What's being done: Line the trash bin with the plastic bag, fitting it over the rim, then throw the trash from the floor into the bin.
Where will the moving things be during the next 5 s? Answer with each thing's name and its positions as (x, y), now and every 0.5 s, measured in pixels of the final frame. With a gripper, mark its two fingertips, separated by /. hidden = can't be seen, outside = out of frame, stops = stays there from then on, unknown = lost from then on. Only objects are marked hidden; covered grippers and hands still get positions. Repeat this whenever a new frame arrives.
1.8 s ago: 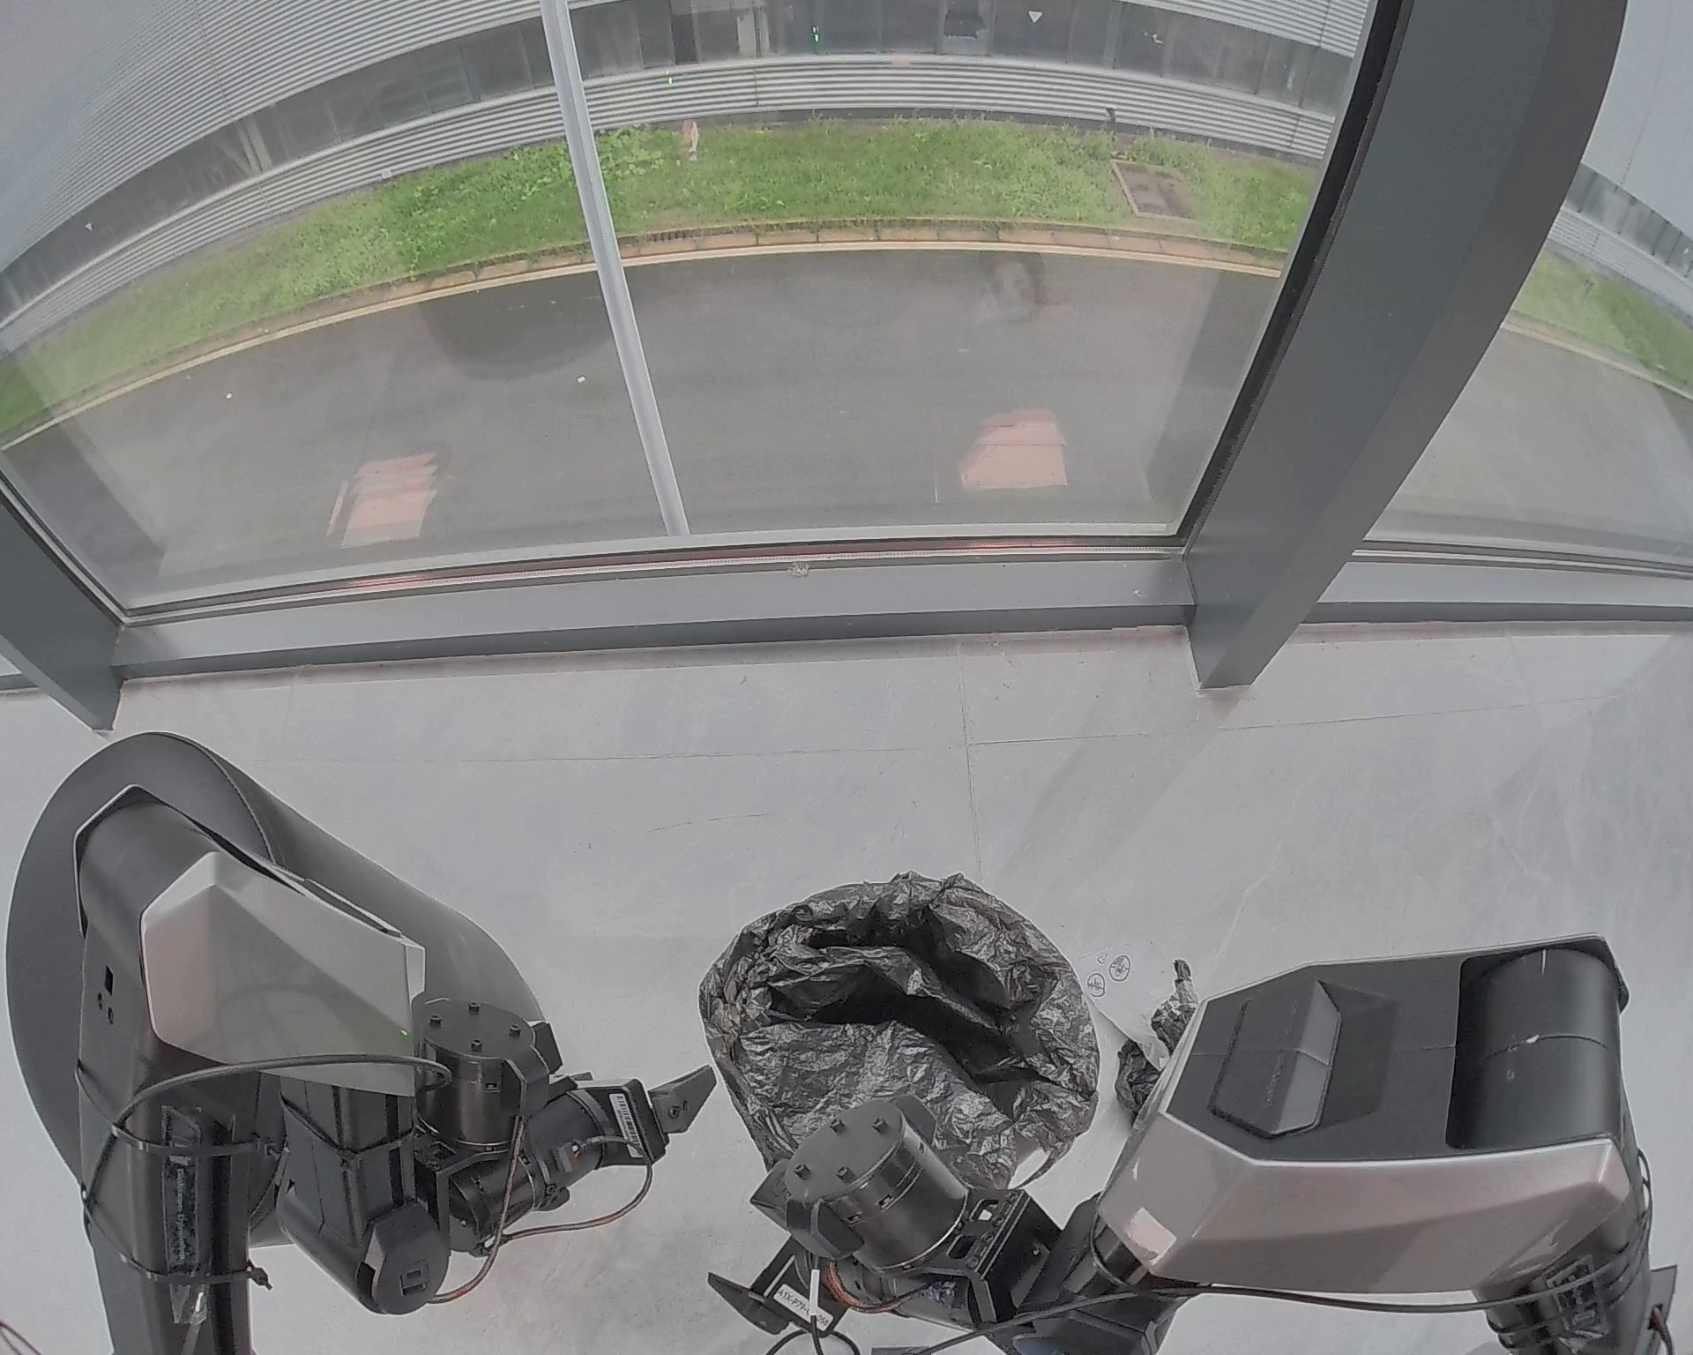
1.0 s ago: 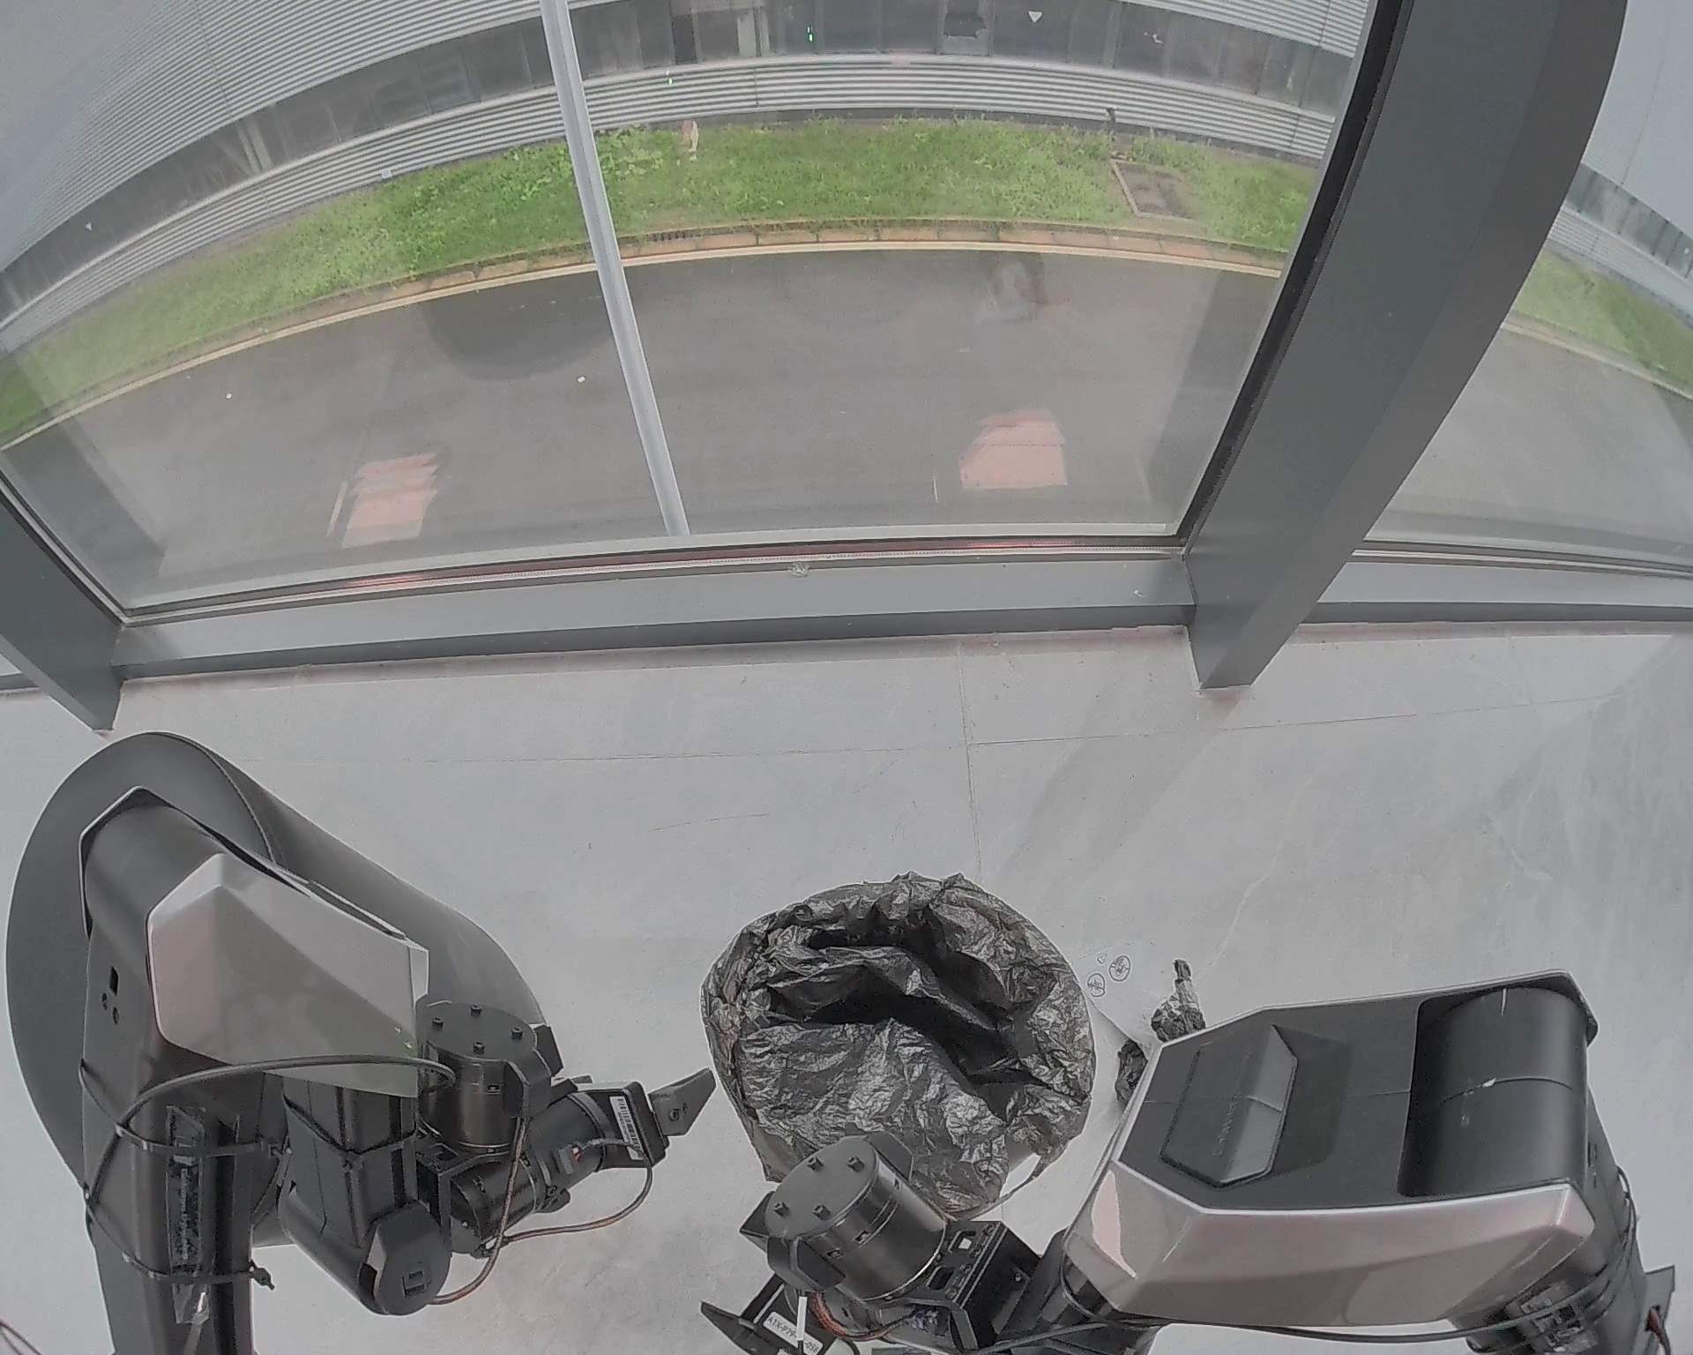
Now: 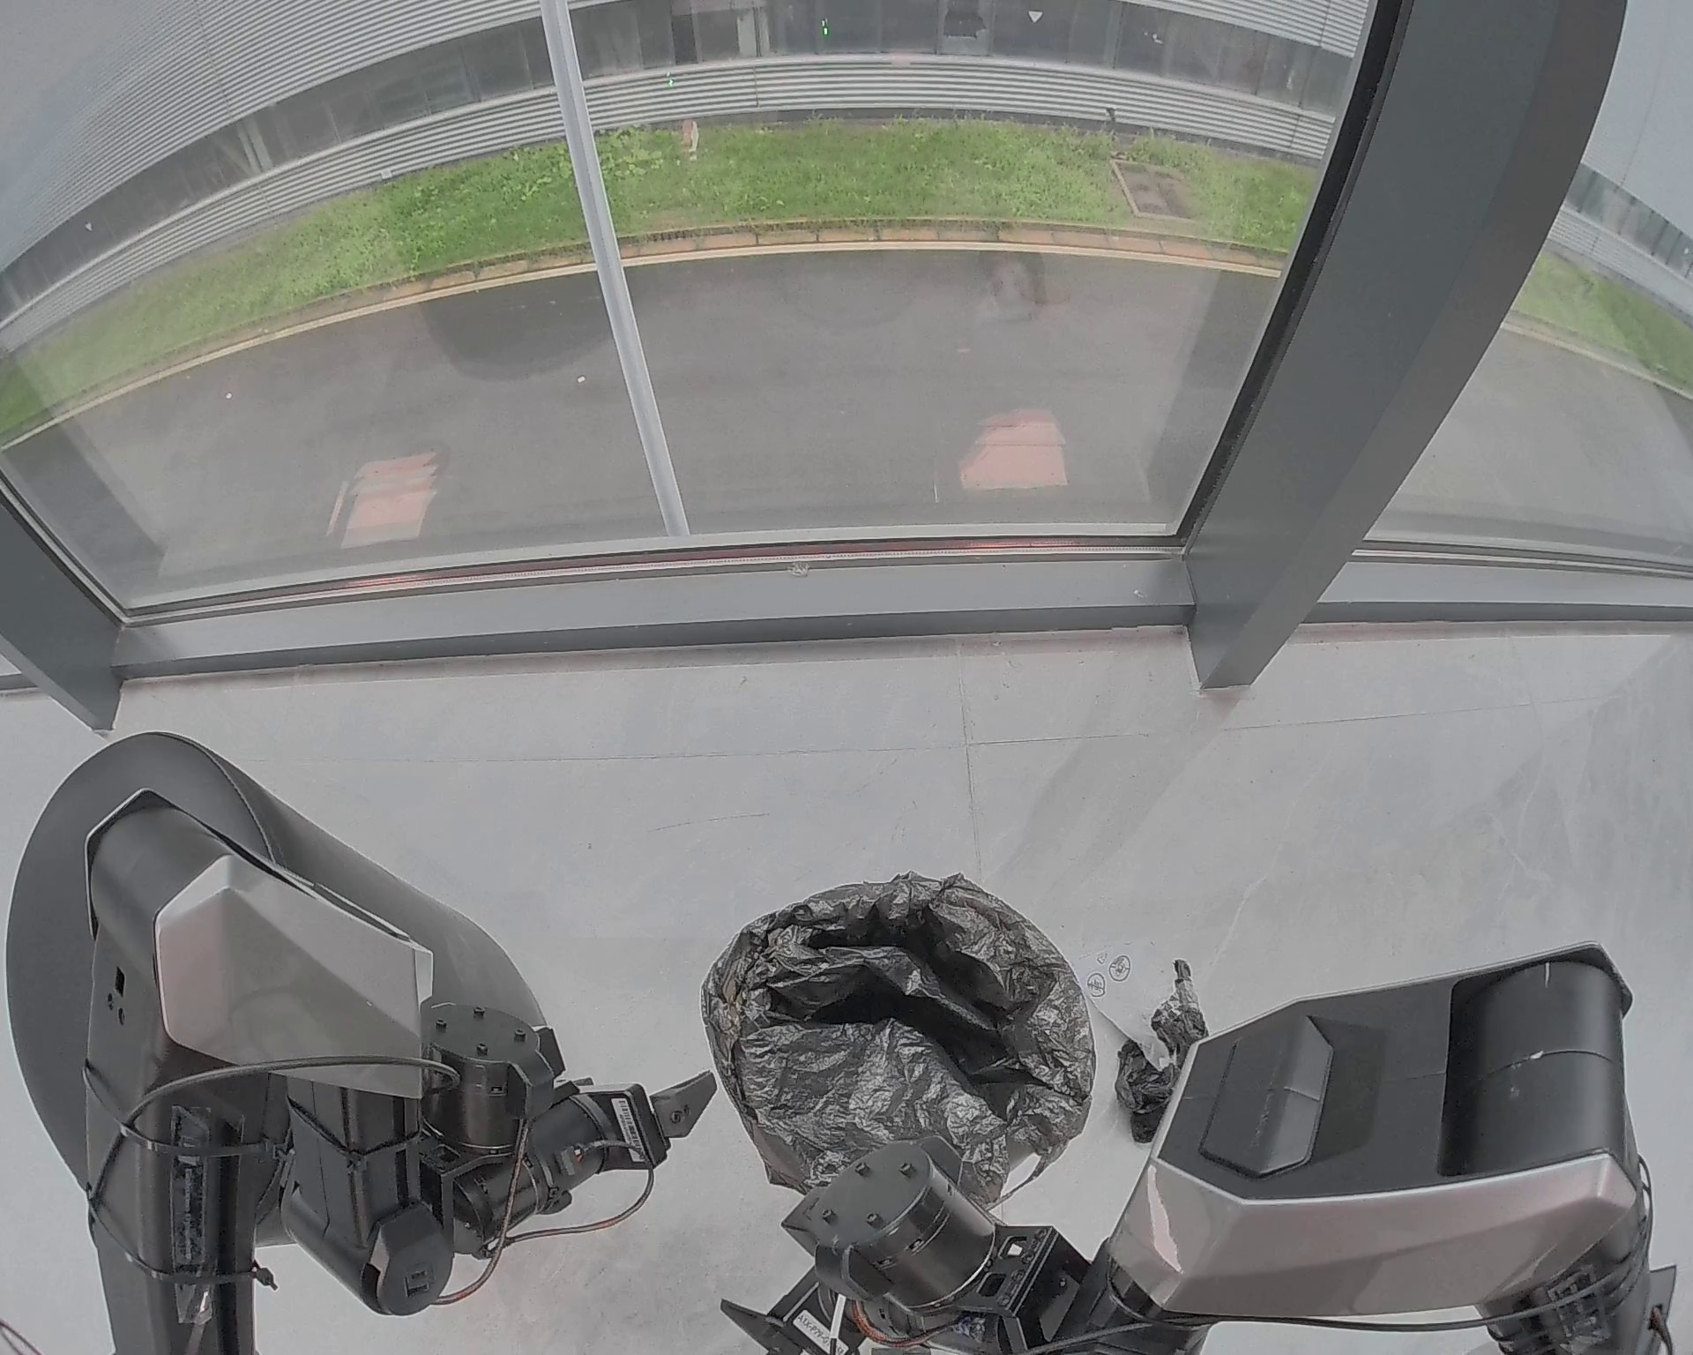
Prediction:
robot's left gripper: (596, 1095)/(709, 1088) (597, 1095)/(709, 1089) (598, 1096)/(710, 1089) (597, 1097)/(709, 1091) (597, 1097)/(709, 1091) (598, 1099)/(710, 1093) (598, 1100)/(710, 1094) (598, 1105)/(711, 1099) (598, 1106)/(711, 1100) (584, 1046)/(702, 1041) (404, 907)/(543, 924)
robot's right gripper: (730, 1301)/(826, 1200) (739, 1298)/(832, 1201) (725, 1290)/(818, 1195) (732, 1226)/(836, 1129) (779, 1126)/(880, 1036) (806, 1083)/(909, 998) (806, 1095)/(903, 1012) (838, 1117)/(931, 1036) (845, 1103)/(942, 1020) (915, 1079)/(1032, 980) (1068, 972)/(1200, 881)

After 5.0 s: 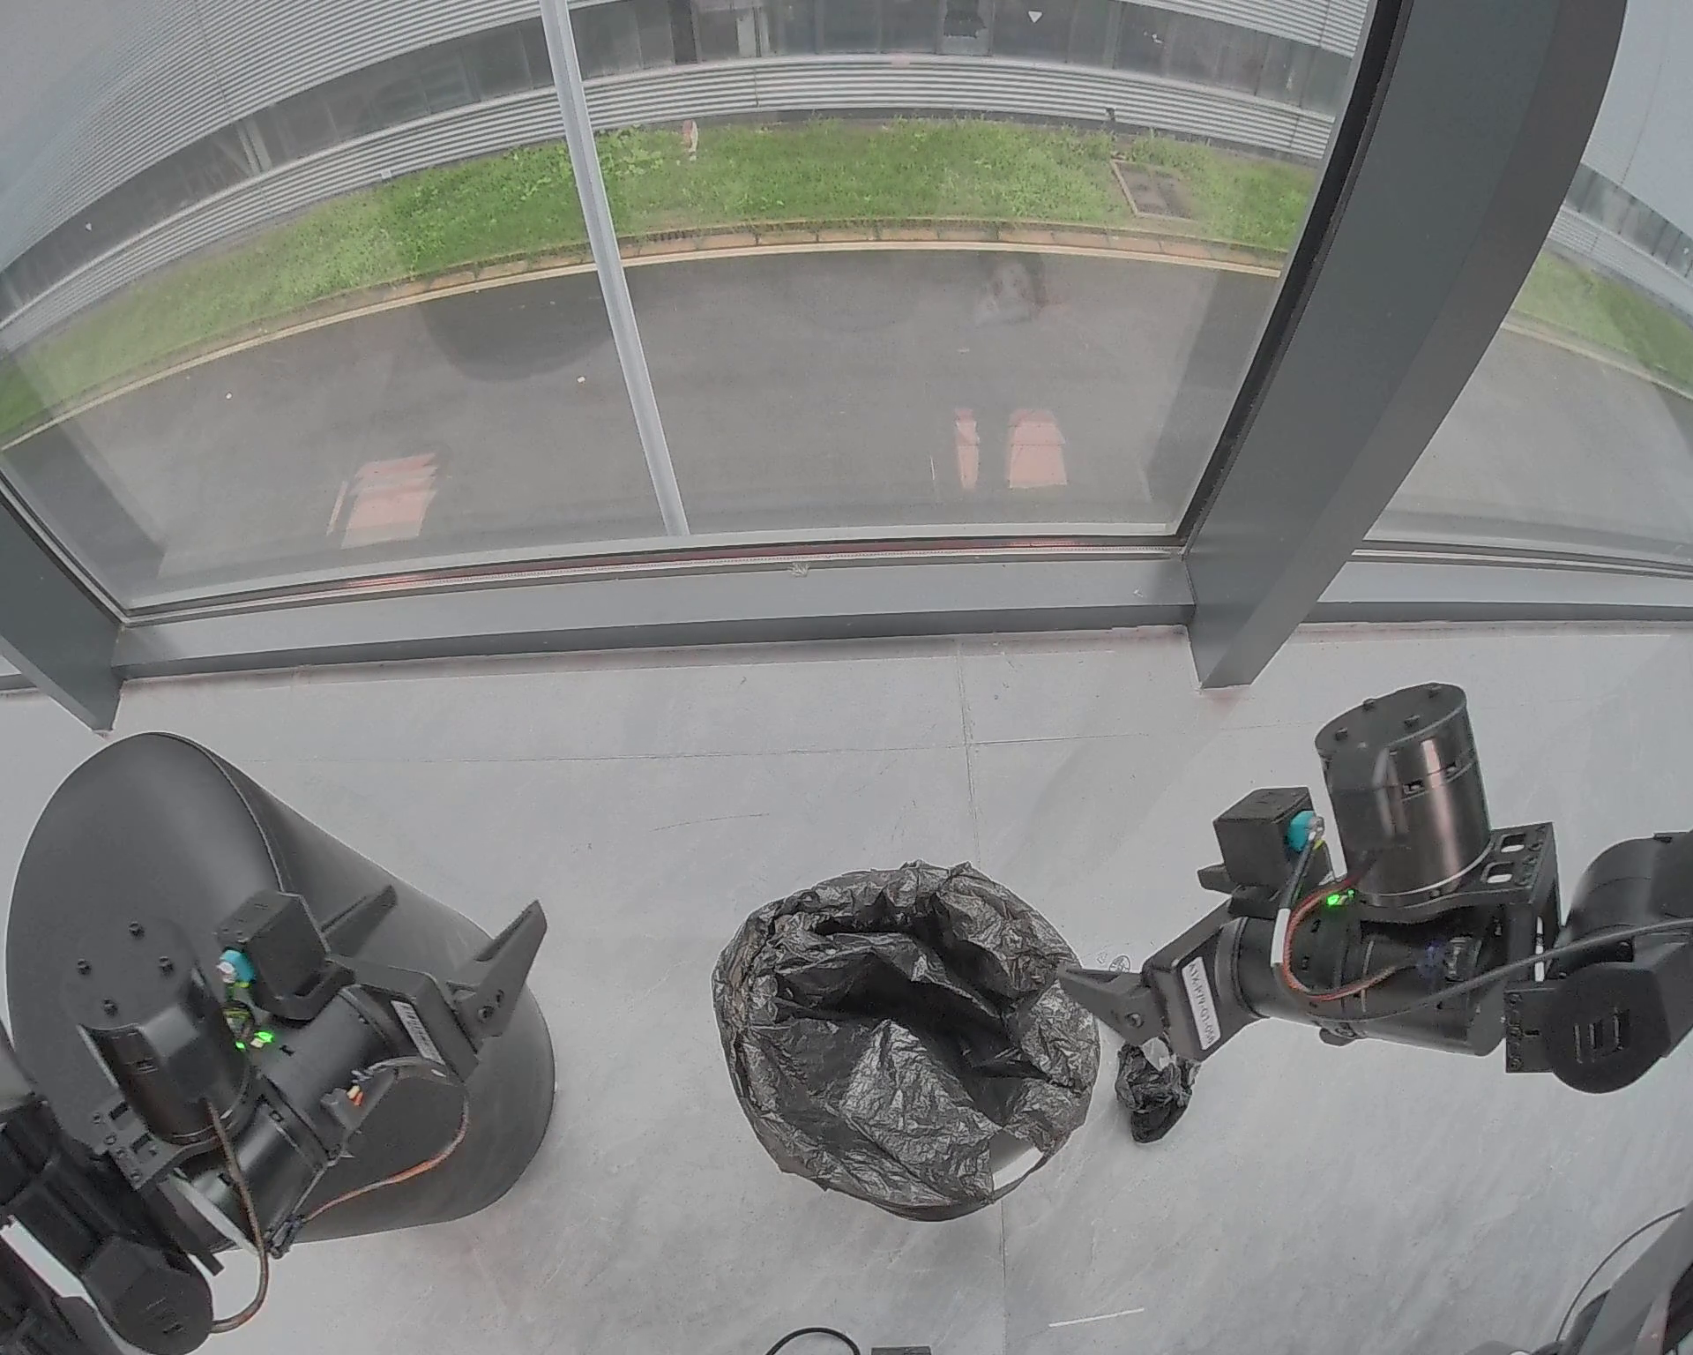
robot's left gripper: (404, 907)/(543, 924) (184, 943)/(321, 980) (29, 1076)/(144, 1119) (19, 1138)/(126, 1159) (45, 1137)/(161, 1183) (91, 1158)/(211, 1224) stops
robot's right gripper: (1068, 972)/(1200, 881) (1176, 946)/(1316, 862) (1251, 997)/(1387, 907) (1235, 997)/(1372, 913) (1107, 980)/(1244, 906) (1090, 944)/(1211, 887) (1092, 926)/(1202, 875) (1078, 864)/(1180, 822) (1064, 872)/(1162, 832) (1077, 865)/(1171, 828) (1081, 871)/(1172, 838)

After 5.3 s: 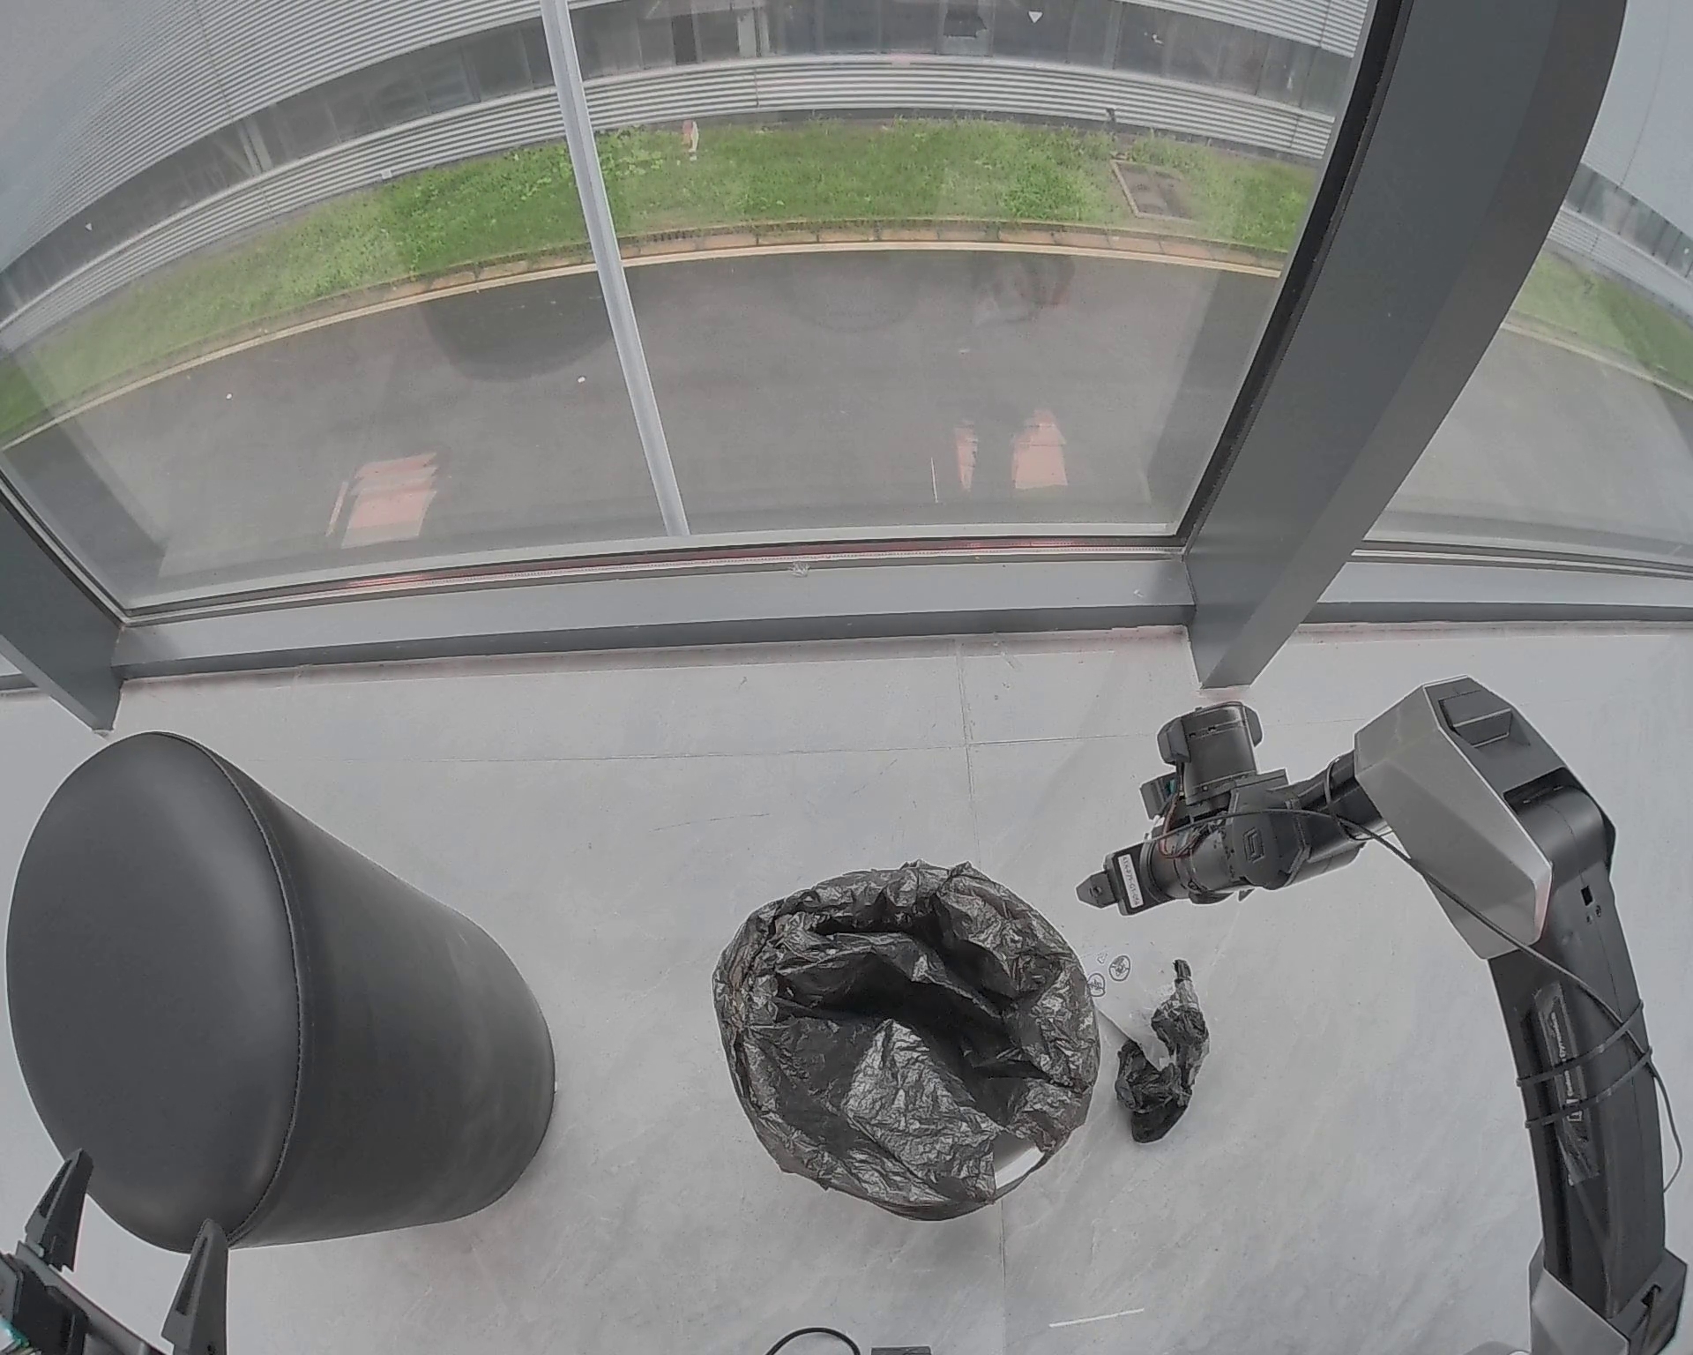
crumpled black and white trash: (1145, 1043) (1145, 1043) (1145, 1043) (1145, 1043) (1145, 1043) (1145, 1043) (1144, 1046) (1158, 994) (1183, 905) (1204, 770) (1138, 728)
robot's right gripper: (1085, 892)/(1175, 860) (1084, 911)/(1174, 879) (1104, 976)/(1193, 938) (1105, 993)/(1194, 956) (1108, 1003)/(1196, 964) (1108, 1015)/(1195, 971) (1149, 1000)/(1158, 995) (1162, 997)/(1169, 994) (1189, 862)/(1196, 860) (1221, 718)/(1228, 715) (1162, 665)/(1172, 662)

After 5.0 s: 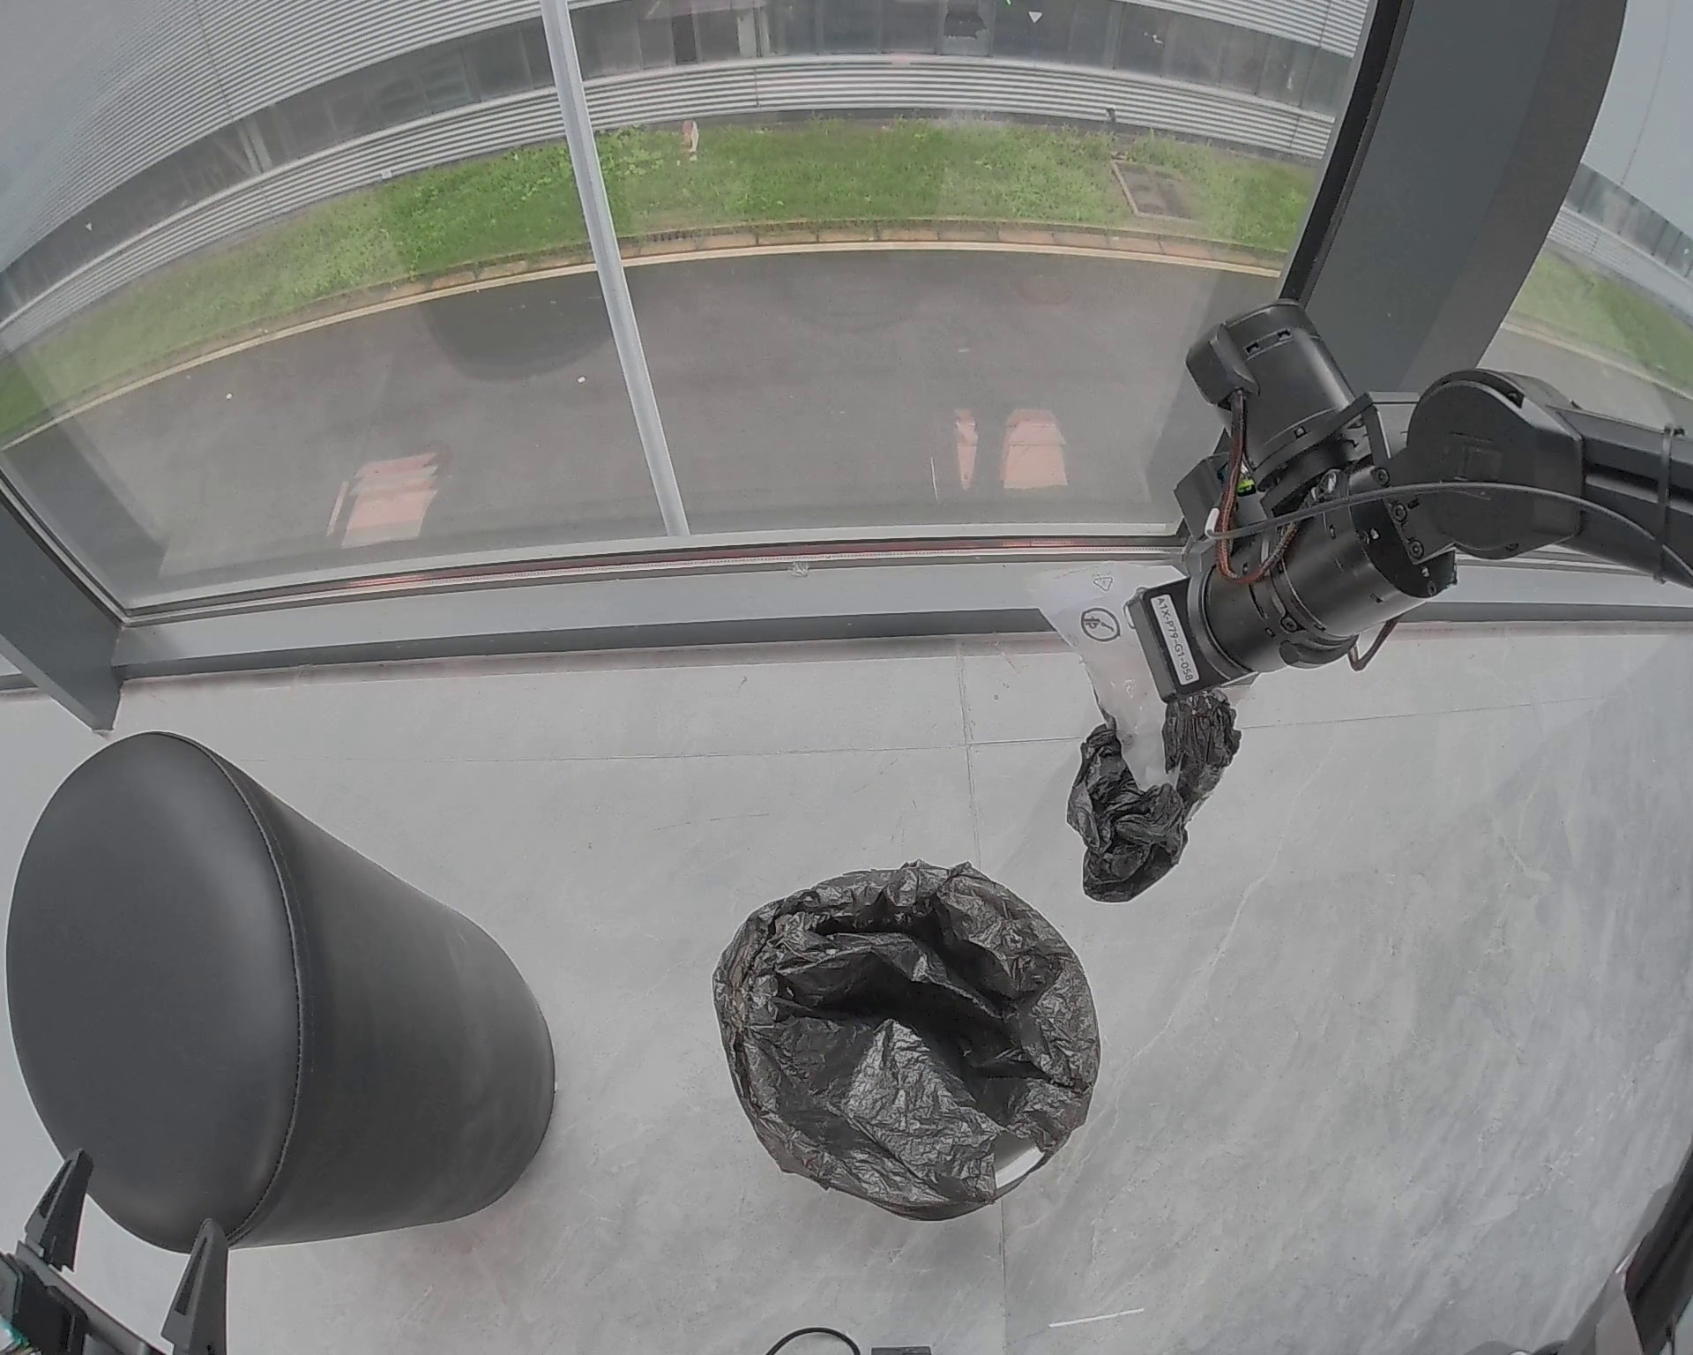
crumpled black and white trash: (1138, 728) (1016, 757) (934, 877) (868, 986) (872, 1039) (881, 1057) (896, 1059) (908, 1062) stops
robot's right gripper: (1162, 665)/(1172, 662) (1040, 692)/(1052, 687) (904, 801)/(915, 795) (870, 932)/(880, 926) (882, 990)/(891, 984) (897, 1015)/(906, 1009) (830, 1046)/(956, 971) (848, 1023)/(978, 947) (880, 981)/(928, 955) (878, 996)/(884, 993) (876, 975)/(880, 972)

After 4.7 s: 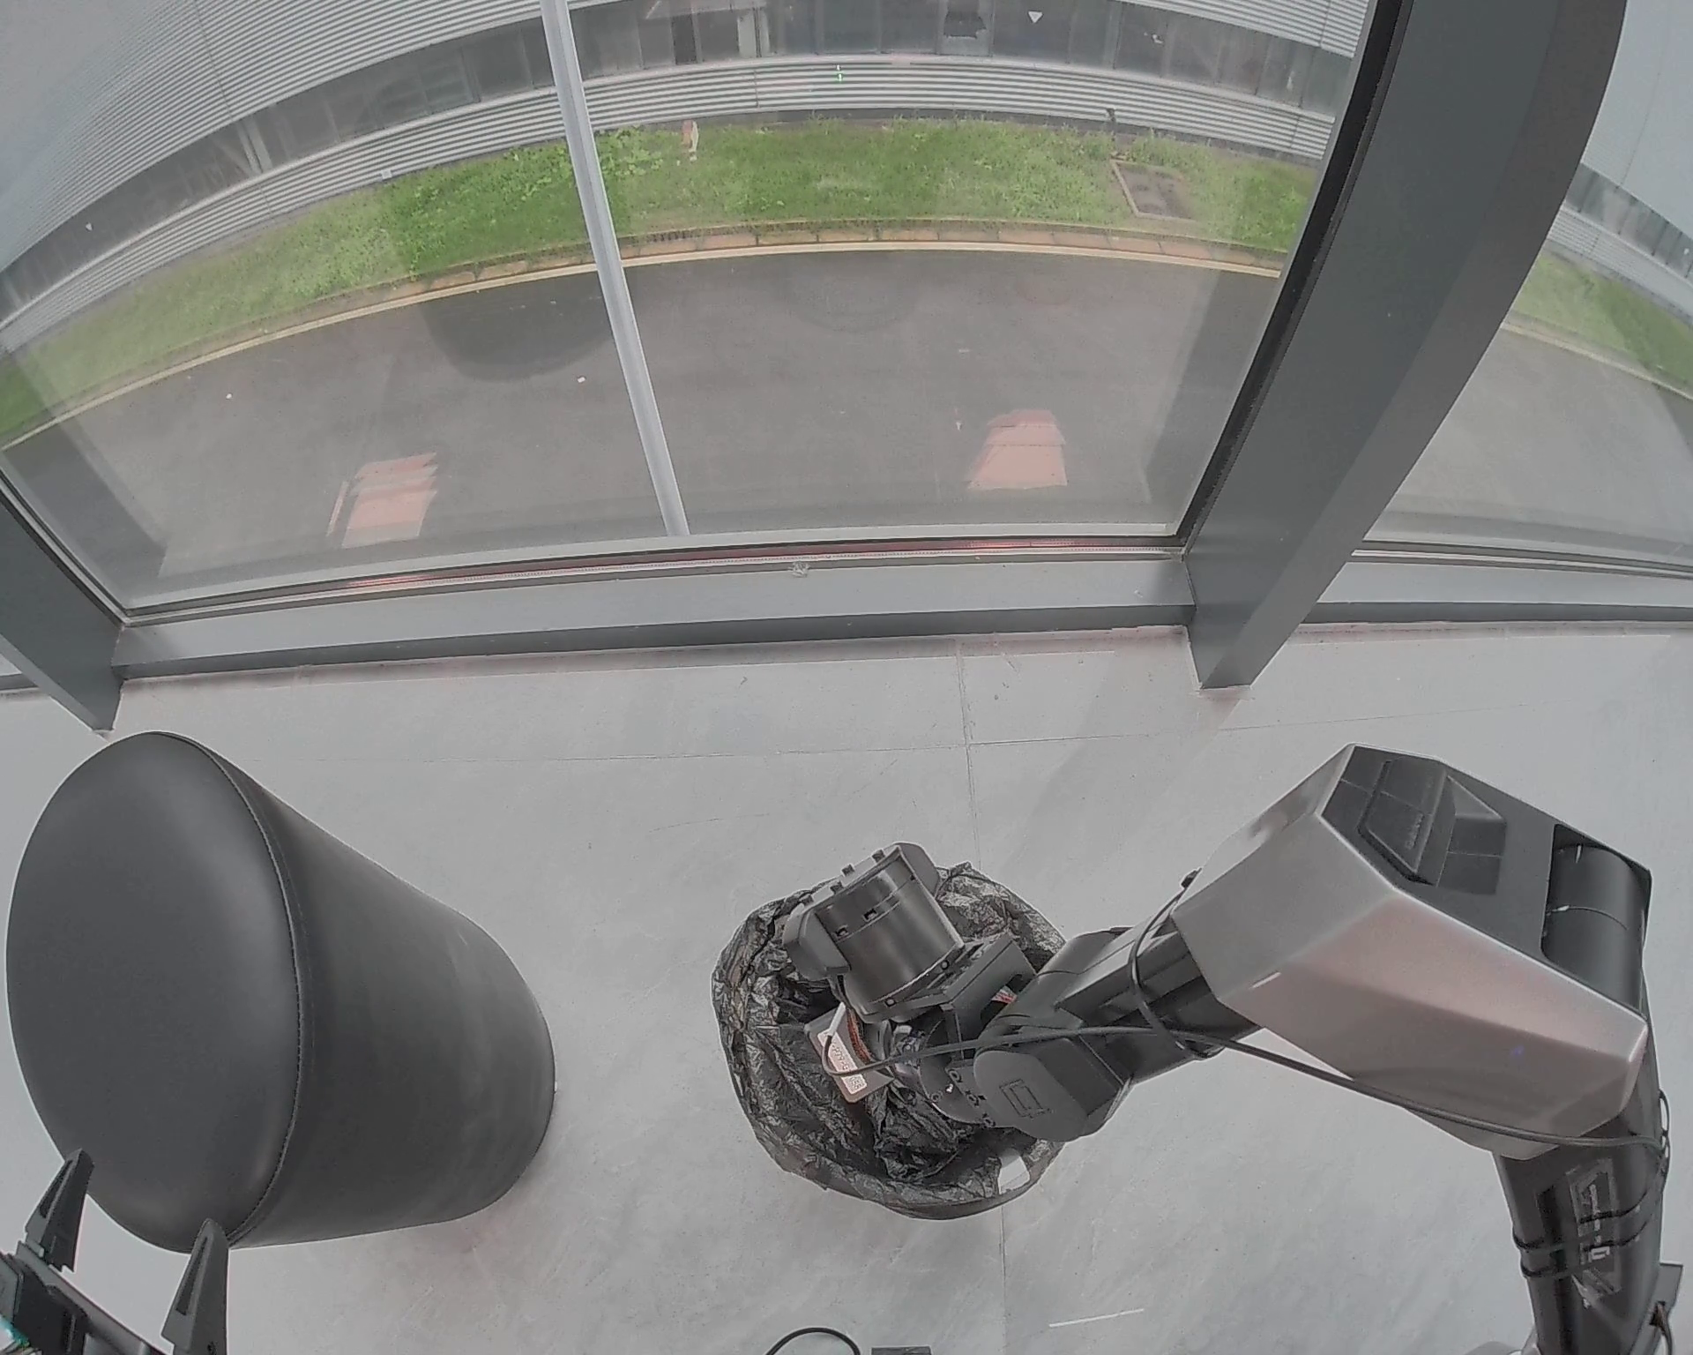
robot's right gripper: (874, 1000)/(879, 997) (881, 965)/(886, 962) (890, 974)/(895, 971) (902, 999)/(907, 997) (905, 1007)/(909, 1004) (905, 988)/(910, 985) (878, 995)/(883, 992) (878, 1002)/(882, 999) (883, 1003)/(887, 1000) (878, 998)/(883, 996) (901, 897)/(906, 894)

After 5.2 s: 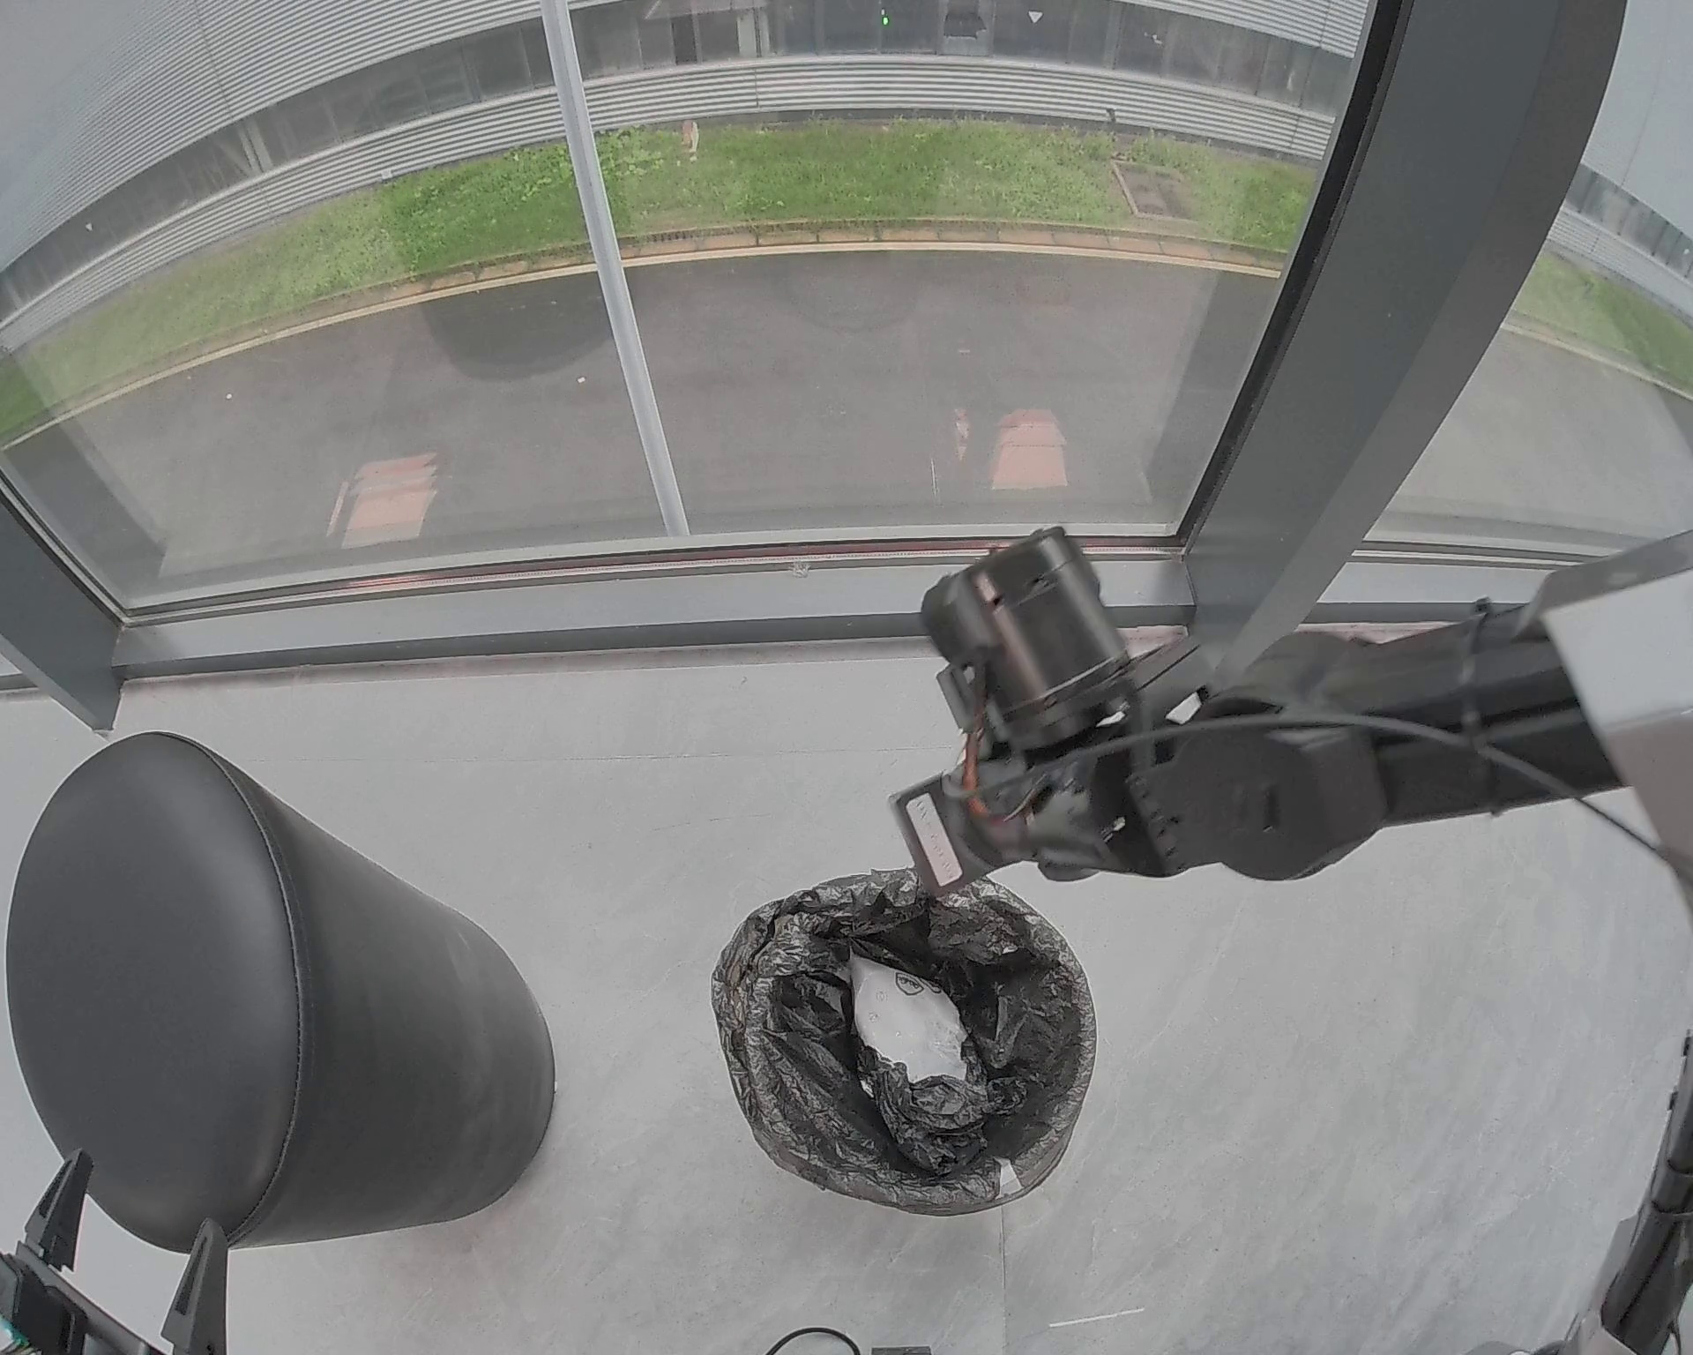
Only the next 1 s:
robot's right gripper: (949, 802)/(955, 799) (1247, 572)/(1253, 571) (1538, 584)/(1543, 584)

